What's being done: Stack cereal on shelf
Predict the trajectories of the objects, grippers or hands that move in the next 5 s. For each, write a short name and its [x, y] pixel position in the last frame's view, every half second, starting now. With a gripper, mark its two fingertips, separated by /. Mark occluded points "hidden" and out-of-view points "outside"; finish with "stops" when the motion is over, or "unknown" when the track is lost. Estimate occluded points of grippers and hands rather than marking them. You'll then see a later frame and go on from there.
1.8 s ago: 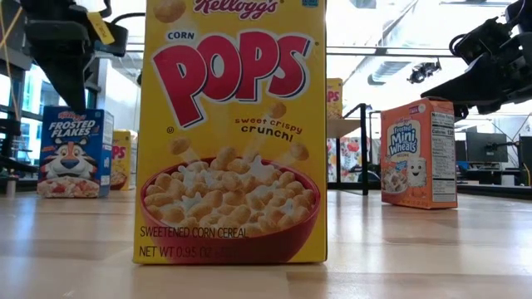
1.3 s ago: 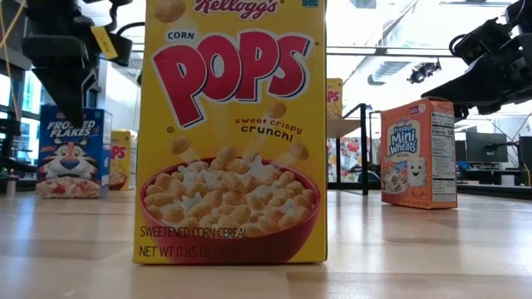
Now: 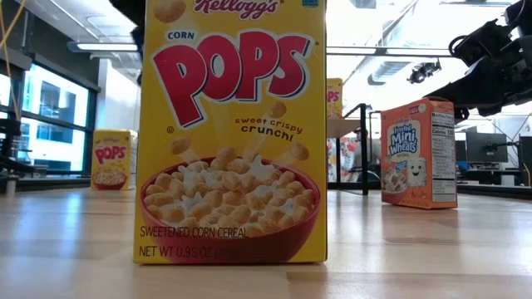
robot's left gripper: [167, 29]/[165, 27] [196, 25]/[196, 29] [204, 47]/[204, 50] [205, 60]/[204, 61] [207, 70]/[205, 70] [208, 75]/[205, 75] [209, 75]/[206, 76] [212, 72]/[210, 73] [212, 71]/[209, 72] [213, 70]/[211, 72] [211, 64]/[209, 66]

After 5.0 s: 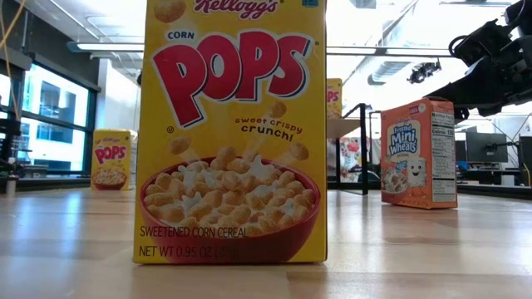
robot's left gripper: [211, 64]/[209, 66] [204, 47]/[204, 48] [191, 27]/[191, 17] outside outside [206, 16]/outside [207, 29]/[207, 9] [192, 49]/[198, 33] stops
robot's right gripper: [420, 102]/[409, 111] [420, 102]/[409, 111] [420, 102]/[409, 111] [420, 102]/[409, 111] [420, 102]/[409, 111] [420, 102]/[409, 111] [430, 93]/[410, 107] [437, 91]/[410, 107] [429, 67]/[408, 100] [401, 6]/[396, 43] [391, 48]/[411, 77]

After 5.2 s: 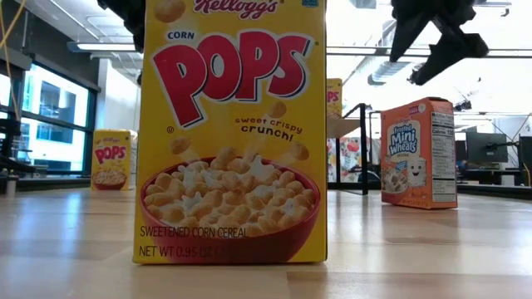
orange Mini-Wheats box: [419, 153] [419, 153] [419, 153] [421, 152] [424, 152] [370, 94] [327, 47] hidden hidden hidden hidden
robot's right gripper: [390, 64]/[415, 86] [390, 98]/[421, 113] [403, 121]/[432, 131] [405, 123]/[425, 130] [412, 124]/[424, 129] [373, 73]/[382, 82] [314, 19]/[319, 27] outside [284, 11]/[286, 12] [277, 59]/[278, 57] [290, 74]/[289, 72]

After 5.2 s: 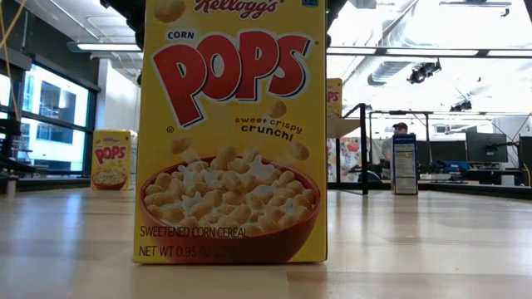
robot's left gripper: [196, 42]/[203, 29] [210, 15]/[219, 10] [213, 13]/[221, 5] [215, 23]/[225, 14] [221, 15]/outside [233, 0]/outside [247, 27]/[253, 20] stops
robot's right gripper: [288, 72]/[287, 70] [285, 69]/[284, 67] [284, 67]/[282, 65] [283, 64]/[281, 62] [276, 50]/[273, 50] [275, 43]/[272, 45] [270, 39]/[268, 41] [267, 36]/[265, 39] [268, 38]/[265, 40] [268, 37]/[264, 40] [273, 38]/[271, 41]

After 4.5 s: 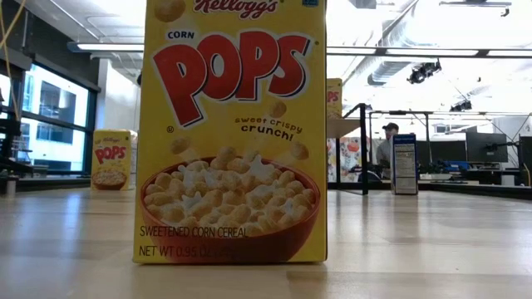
robot's left gripper: [253, 27]/[256, 24] [251, 25]/[254, 22] [254, 25]/[257, 20] [253, 34]/[259, 29] [252, 59]/[260, 56] [251, 74]/[259, 71] [251, 76]/[259, 72] [251, 76]/[259, 72] [249, 77]/[258, 72] [249, 76]/[260, 71] [248, 68]/[259, 61]
robot's right gripper: [268, 37]/[264, 40] [273, 38]/[271, 41] outside outside stops

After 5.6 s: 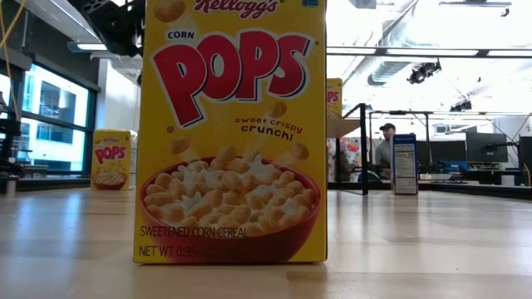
robot's left gripper: [243, 48]/[254, 39] [247, 27]/[256, 15] [240, 63]/[249, 57] [245, 82]/[255, 81] [245, 85]/[255, 83] [248, 90]/[258, 87] [251, 81]/[262, 78] [249, 82]/[260, 78] [253, 82]/[265, 79] [258, 80]/[268, 75] [263, 71]/[273, 65]

